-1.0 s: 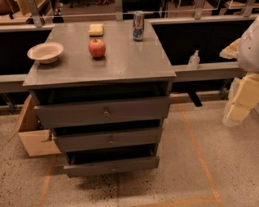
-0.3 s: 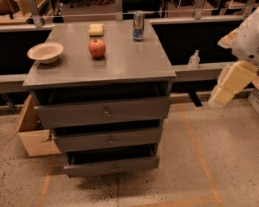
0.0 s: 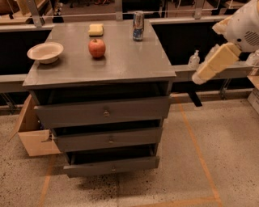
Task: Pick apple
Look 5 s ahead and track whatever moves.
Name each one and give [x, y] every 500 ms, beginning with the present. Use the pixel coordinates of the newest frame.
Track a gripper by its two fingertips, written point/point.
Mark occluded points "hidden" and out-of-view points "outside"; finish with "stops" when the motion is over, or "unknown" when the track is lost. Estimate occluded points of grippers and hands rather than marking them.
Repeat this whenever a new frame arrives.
robot gripper with yellow fingers: [196, 80]/[200, 70] [162, 61]/[166, 53] [143, 53]/[147, 46] [131, 52]/[135, 44] [119, 50]/[123, 42] [111, 47]/[116, 41] [105, 48]/[109, 42] [101, 50]/[106, 44] [100, 52]/[105, 45] [97, 53]/[102, 45] [93, 55]/[97, 44]

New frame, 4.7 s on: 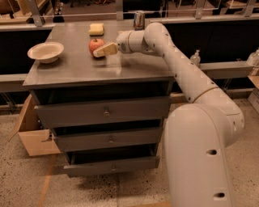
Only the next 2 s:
red apple: [97, 48] [97, 48] [97, 48] [96, 47] [93, 44]
robot gripper with yellow fingers: [95, 54]/[100, 45] [91, 55]/[96, 44] [88, 54]/[92, 43] [86, 50]/[89, 43] [84, 46]/[87, 40]

